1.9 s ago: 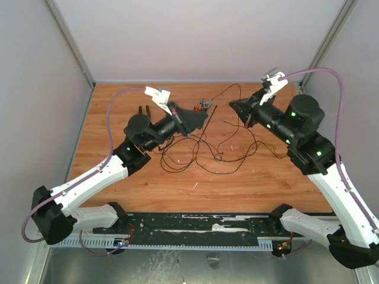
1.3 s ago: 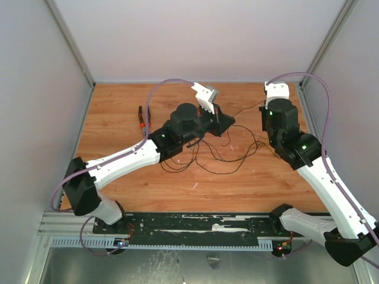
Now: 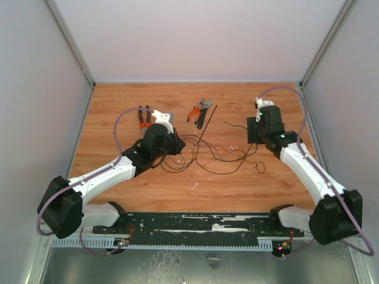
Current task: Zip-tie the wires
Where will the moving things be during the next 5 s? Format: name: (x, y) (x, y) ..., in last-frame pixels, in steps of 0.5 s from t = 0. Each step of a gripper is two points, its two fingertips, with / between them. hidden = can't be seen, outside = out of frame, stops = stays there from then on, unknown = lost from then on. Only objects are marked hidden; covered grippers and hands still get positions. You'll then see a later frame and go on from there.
thin brown wire: (220, 149) (219, 149) (219, 149) (219, 150) (218, 150) (217, 151) (216, 151) (216, 149) (215, 150) (213, 153) (212, 154)
left gripper: (185, 143)/(185, 146) (184, 144)/(183, 146) (183, 144)/(182, 147) (181, 145)/(181, 147) (179, 146)/(179, 148) (175, 145)/(174, 147) (168, 143)/(167, 145) (164, 146)/(164, 148) (162, 151)/(162, 154) (160, 157)/(160, 160) (161, 156)/(160, 159)
right gripper: (249, 131)/(250, 143) (244, 151)/(246, 158) (244, 154)/(252, 163) (245, 155)/(255, 166) (246, 153)/(254, 164) (250, 155)/(254, 162) (256, 154)/(257, 157) (260, 147)/(261, 150) (257, 147)/(258, 149) (251, 149)/(253, 152) (248, 151)/(251, 153)

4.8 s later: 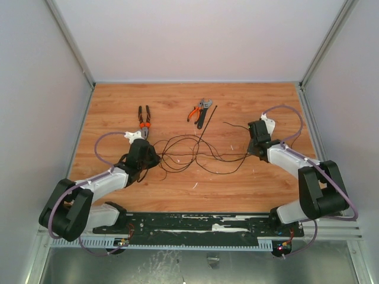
left gripper: (160, 157)/(160, 159) (161, 155)/(160, 159) (162, 151)/(160, 157) (163, 145)/(160, 154) (165, 141)/(160, 153) (166, 142)/(162, 154) stops
right gripper: (248, 151)/(250, 154) (249, 149)/(253, 153) (241, 139)/(247, 143) (229, 124)/(236, 127) (218, 113)/(226, 116) (211, 110)/(219, 112) (209, 109)/(216, 111) (210, 108)/(216, 110) (212, 108)/(215, 110) (214, 106)/(217, 107) (215, 103)/(218, 105)

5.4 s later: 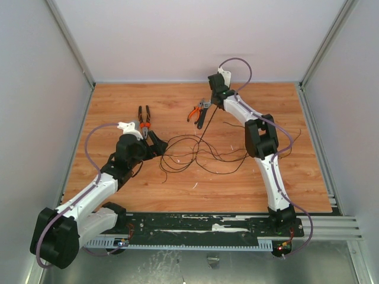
black zip tie: (208, 124) (208, 125) (207, 126) (207, 126) (209, 123) (211, 121) (214, 113) (220, 96) (220, 100) (212, 135) (207, 140)
left gripper: (168, 143)/(163, 154) (168, 143)/(163, 154) (169, 144)/(163, 154) (169, 144)/(163, 154) (169, 144)/(163, 154) (169, 144)/(163, 154) (171, 143)/(164, 154) (177, 131)/(167, 144) (183, 116)/(170, 131) (201, 125)/(195, 131) (204, 125)/(200, 130)
right gripper: (216, 104)/(219, 105) (216, 105)/(218, 106) (215, 106)/(217, 108) (215, 107)/(217, 108) (214, 107)/(216, 109) (214, 108)/(216, 109) (215, 102)/(217, 102) (219, 83)/(221, 83) (218, 82)/(221, 82) (211, 101)/(212, 104) (207, 106)/(207, 110)

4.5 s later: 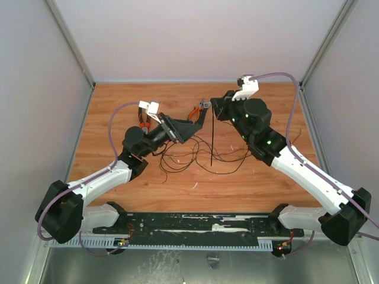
black zip tie: (213, 135) (207, 139) (202, 144) (202, 141) (200, 141) (199, 140) (199, 140) (199, 142) (203, 142) (209, 140) (212, 139)
left gripper: (201, 125)/(195, 131) (203, 125)/(200, 130) (205, 126)/(205, 128) (204, 124)/(204, 127) (202, 122)/(202, 124) (202, 122)/(202, 125) (201, 123)/(201, 125) (201, 124)/(201, 126) (200, 122)/(200, 125) (200, 118)/(199, 121) (198, 114)/(193, 124)
right gripper: (211, 101)/(212, 104) (207, 106)/(207, 110) (203, 112)/(204, 116) (207, 117)/(217, 136) (200, 139)/(212, 152) (196, 136)/(201, 142) (197, 136)/(201, 141) (195, 136)/(199, 140) (198, 135)/(201, 137) (205, 132)/(208, 134) (207, 132)/(210, 133)

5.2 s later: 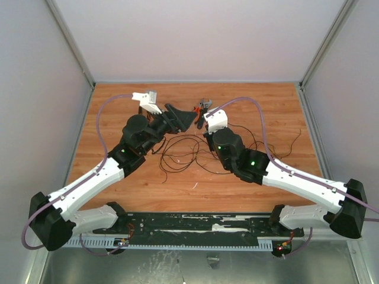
black zip tie: (211, 139) (209, 139) (208, 139) (207, 140) (210, 137) (209, 131) (204, 120) (212, 109) (215, 116) (217, 125) (216, 135)
left gripper: (197, 113)/(188, 128) (201, 118)/(196, 131) (204, 123)/(202, 134) (205, 125)/(203, 132) (211, 122)/(210, 124) (213, 116)/(213, 118) (208, 102)/(208, 104) (215, 92)/(215, 94) (219, 98)/(219, 100) (222, 107)/(221, 109) (222, 117)/(222, 120)
right gripper: (206, 134)/(208, 135) (205, 136)/(208, 137) (205, 138)/(207, 139) (203, 139)/(206, 140) (209, 130)/(212, 136) (225, 128)/(230, 144) (234, 129)/(239, 147) (236, 131)/(240, 148) (236, 132)/(241, 148) (236, 133)/(241, 149) (234, 136)/(239, 151)

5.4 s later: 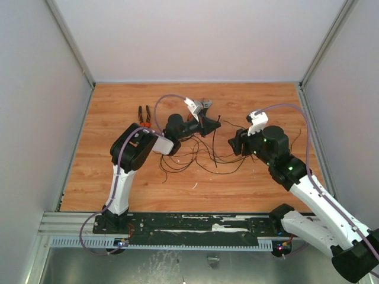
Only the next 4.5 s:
black zip tie: (214, 141) (215, 144) (215, 146) (214, 147) (214, 148) (214, 148) (213, 149) (212, 152) (212, 157) (211, 160)
left gripper: (220, 124)/(220, 126) (221, 127)/(221, 129) (222, 129)/(221, 131) (221, 130)/(221, 132) (221, 130)/(220, 133) (220, 130)/(220, 133) (219, 132)/(219, 134) (219, 135)/(218, 137) (218, 139)/(218, 141) (217, 142)/(216, 144)
right gripper: (229, 141)/(236, 155) (221, 167)/(231, 175) (217, 182)/(228, 187) (216, 180)/(227, 186) (215, 173)/(224, 180) (212, 166)/(220, 173) (210, 160)/(218, 167) stops

